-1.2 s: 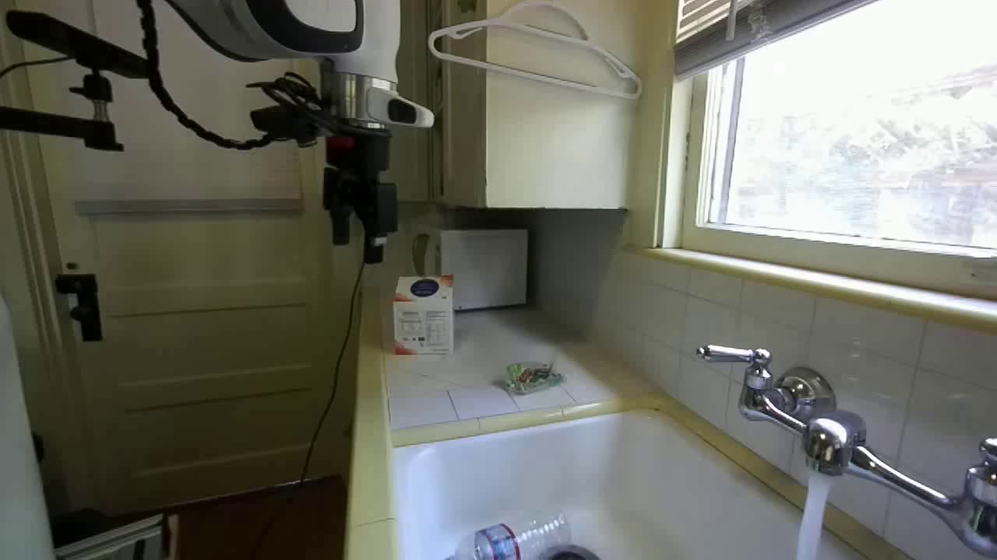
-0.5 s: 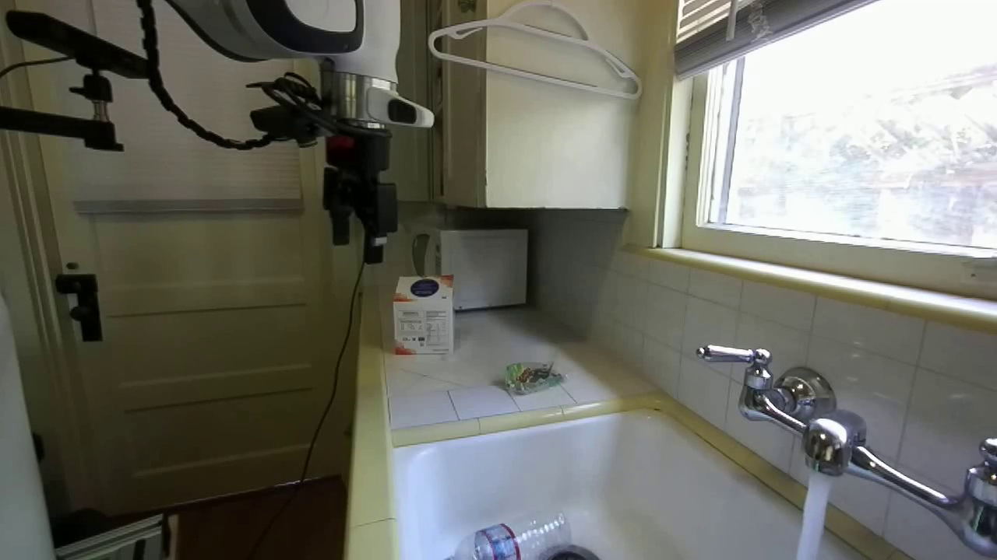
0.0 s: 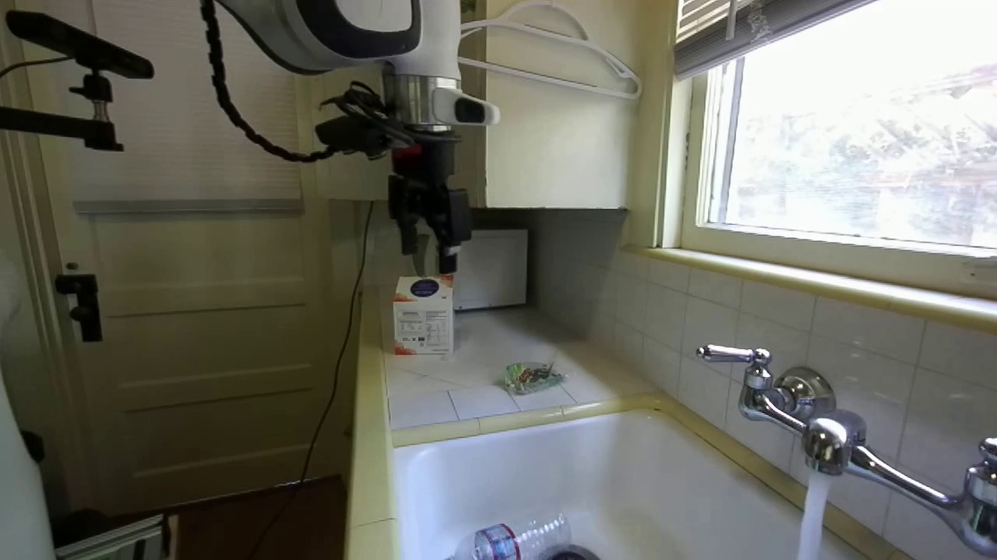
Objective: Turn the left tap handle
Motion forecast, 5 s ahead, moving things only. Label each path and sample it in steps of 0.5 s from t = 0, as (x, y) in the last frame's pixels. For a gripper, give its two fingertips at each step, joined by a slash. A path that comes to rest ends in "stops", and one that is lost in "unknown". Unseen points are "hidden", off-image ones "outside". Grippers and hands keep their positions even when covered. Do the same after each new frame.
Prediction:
gripper: (449, 273)/(413, 256) (549, 309)/(496, 293) (636, 351)/(570, 336) (656, 341)/(588, 330) (709, 344)/(669, 344) (721, 374)/(720, 374) (726, 386)/(725, 386) (724, 382)/(723, 382) (713, 368)/(713, 368) (713, 361)/(712, 361) (713, 360)/(713, 360)

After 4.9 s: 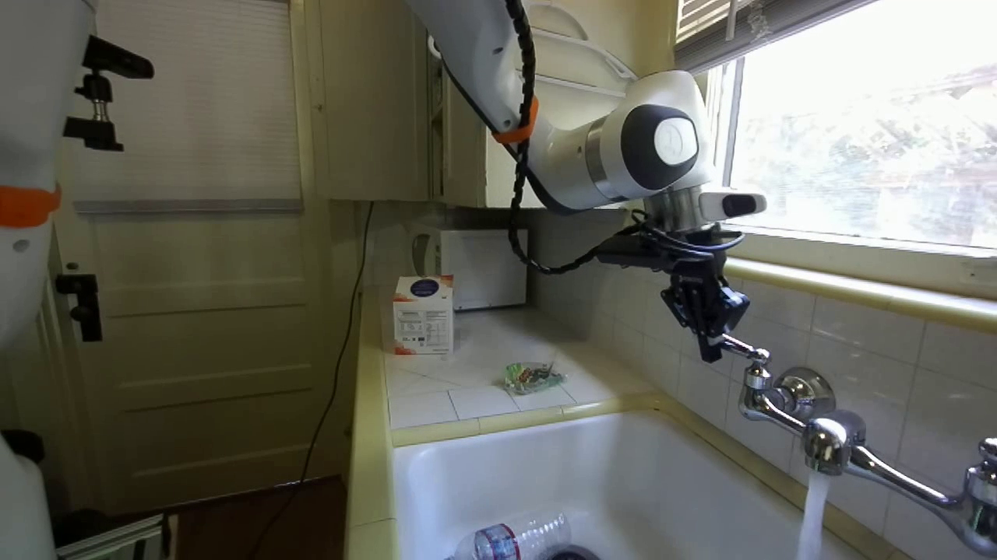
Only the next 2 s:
gripper: (713, 360)/(712, 360) (717, 363)/(717, 362) (702, 357)/(702, 357) (678, 337)/(654, 330) (665, 311)/(621, 299)

